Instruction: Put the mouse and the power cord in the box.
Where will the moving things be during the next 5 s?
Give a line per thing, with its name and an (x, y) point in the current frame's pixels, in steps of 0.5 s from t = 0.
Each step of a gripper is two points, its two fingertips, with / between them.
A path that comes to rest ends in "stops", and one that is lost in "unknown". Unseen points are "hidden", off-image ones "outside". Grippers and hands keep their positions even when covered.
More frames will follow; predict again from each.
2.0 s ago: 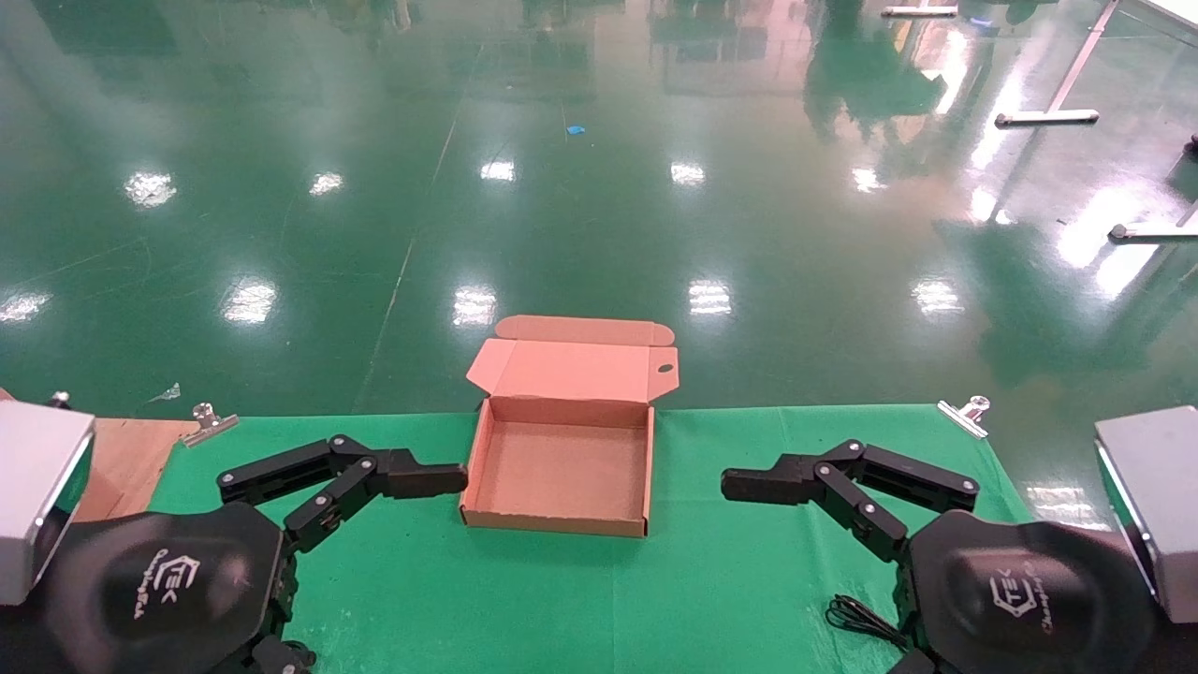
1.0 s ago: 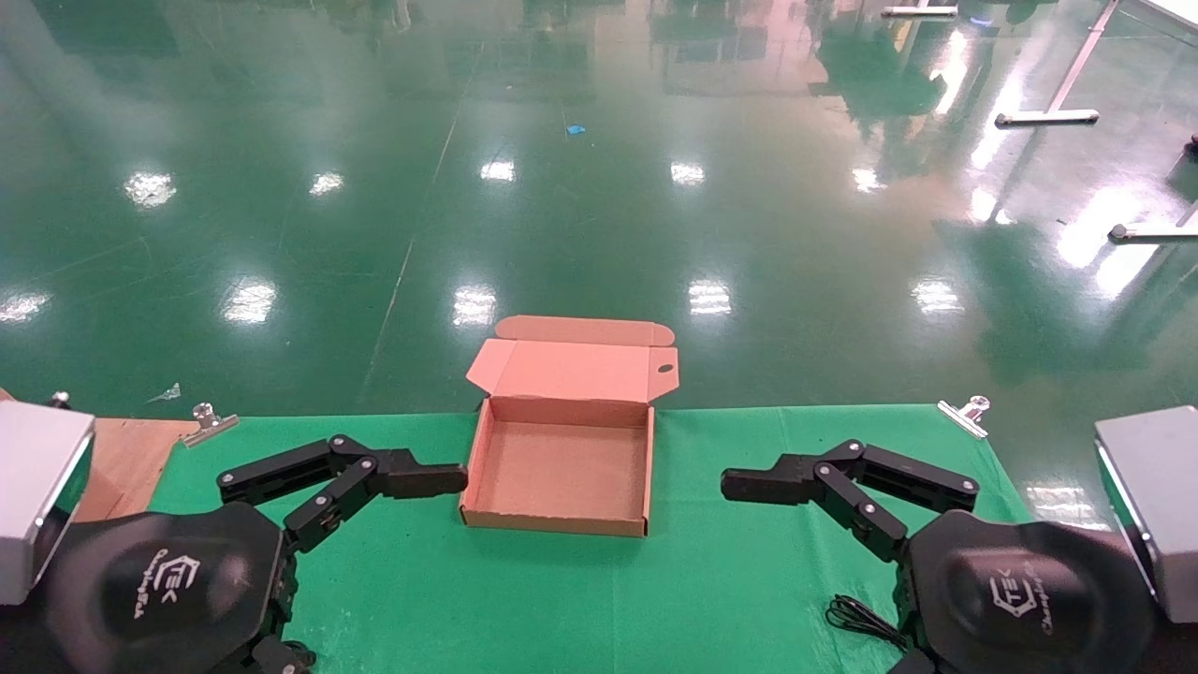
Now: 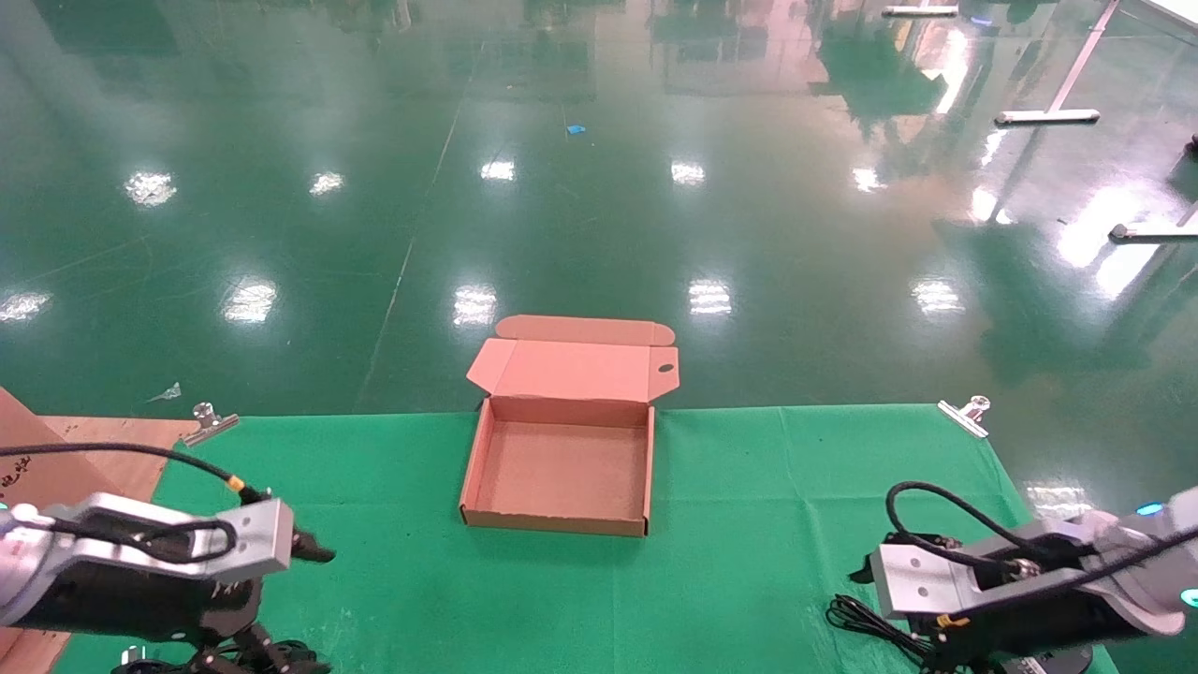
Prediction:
black wired mouse: (1041, 653) (1041, 653) (1041, 653) (1041, 653) (1041, 653) (1041, 653) (1041, 653) (1041, 653) (1043, 653) (857, 589) (745, 510)
bundled black power cord: (228, 663) (228, 663) (228, 663) (228, 663) (228, 663) (228, 663) (228, 663) (234, 663) (240, 659) (312, 543) (374, 443)
robot's left gripper: (328, 655)/(336, 565) (241, 672)/(260, 588) outside/(235, 613) outside/(228, 625) outside/(226, 624) outside/(224, 627) outside/(231, 644) outside/(236, 666) (233, 672)/(237, 652) (289, 577)/(293, 558) (376, 444)/(380, 426)
robot's right gripper: outside/(845, 608) outside/(866, 604) outside/(864, 600) (897, 667)/(878, 590) (895, 667)/(881, 590) outside/(883, 602) (894, 672)/(885, 617) (892, 660)/(888, 636) (884, 624)/(883, 617) (809, 556)/(807, 548) (717, 442)/(716, 434)

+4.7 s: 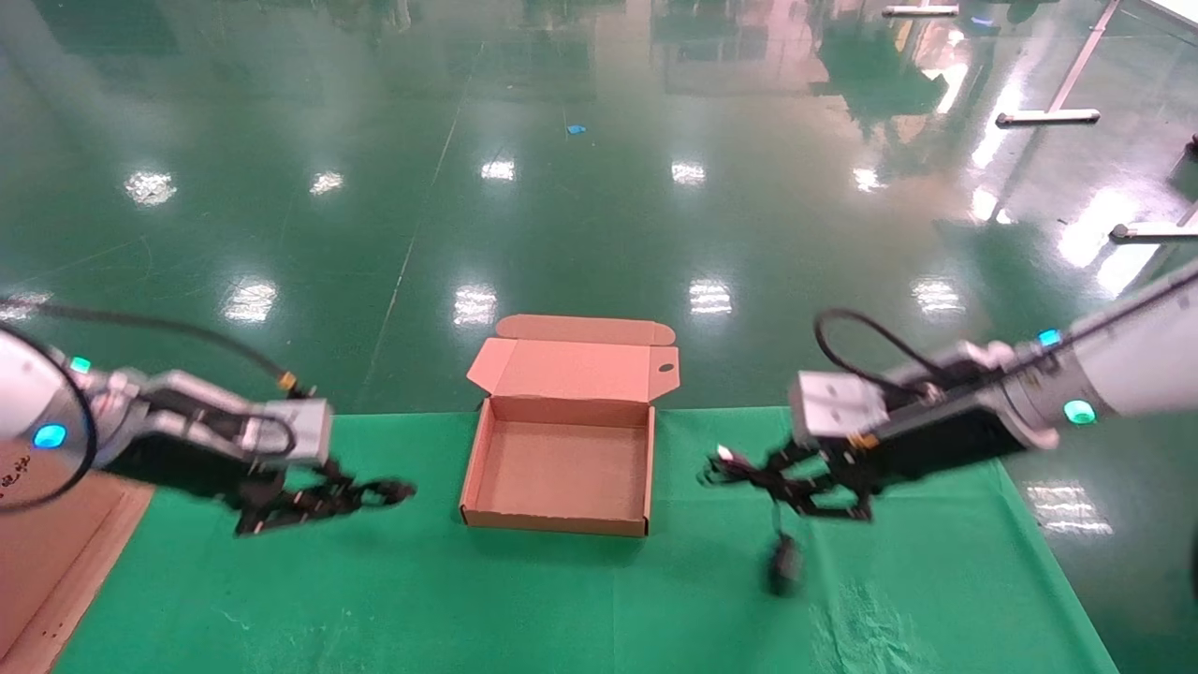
black wired mouse: (782, 564) (721, 474) (659, 384) (640, 386) (673, 429) (700, 462) (702, 470) (631, 411) (567, 483) (519, 493) (537, 494)
bundled black power cord: (341, 496) (397, 408) (453, 320) (502, 303) (538, 362) (563, 416) (586, 461) stops
robot's left gripper: (328, 519)/(332, 501) (403, 402)/(408, 384) (447, 309)/(451, 291) (487, 308)/(490, 291) (541, 359)/(542, 344) (555, 424)/(556, 409) (557, 430)/(559, 408) (520, 397)/(516, 353) (434, 379)/(420, 318) (394, 392)/(378, 328) (393, 393)/(377, 329)
robot's right gripper: (769, 511)/(769, 504) (692, 397)/(691, 390) (645, 308)/(644, 301) (624, 313)/(624, 306) (653, 341)/(652, 334) (678, 365)/(678, 359) (671, 373)/(671, 366) (616, 362)/(615, 355) (534, 401)/(533, 394) (527, 465)/(526, 458) (570, 472)/(570, 466)

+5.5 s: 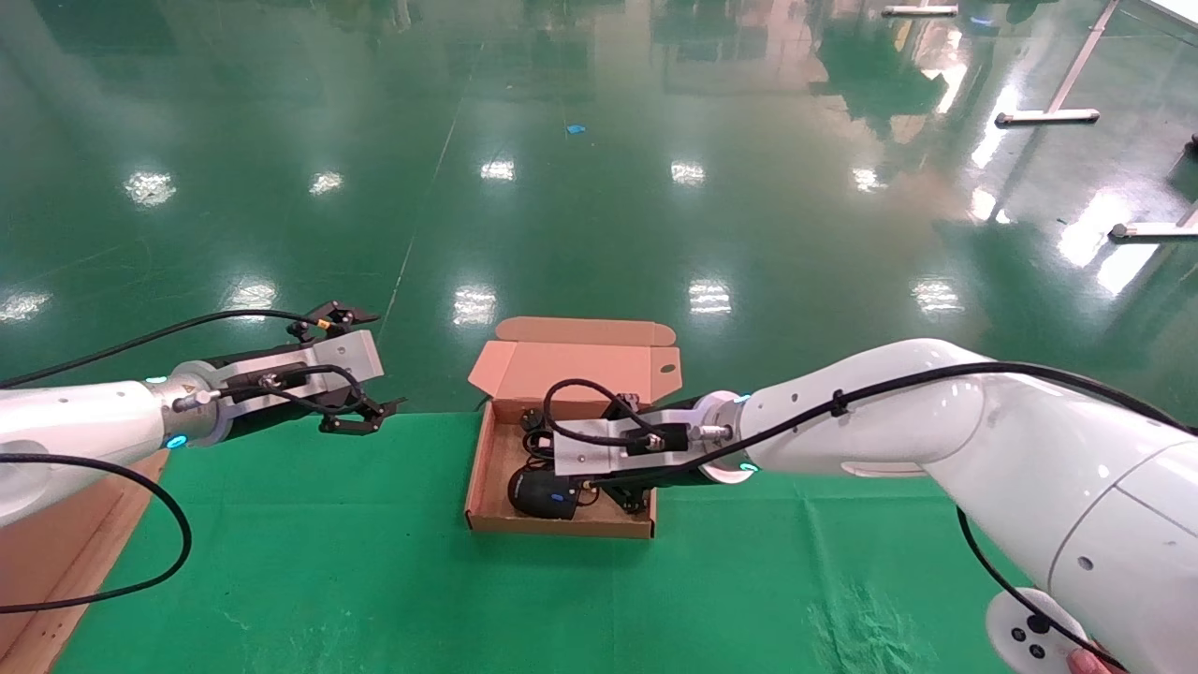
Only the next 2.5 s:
robot's left gripper: (392, 393)/(376, 329) (393, 393)/(377, 329) (412, 389)/(390, 325) (453, 379)/(419, 312) (471, 391)/(434, 313) (469, 481)/(444, 372)
robot's right gripper: (577, 478)/(577, 470) (578, 484)/(576, 464) (566, 526)/(567, 474) (543, 574)/(560, 495) (564, 583)/(590, 488) (645, 619)/(663, 492)

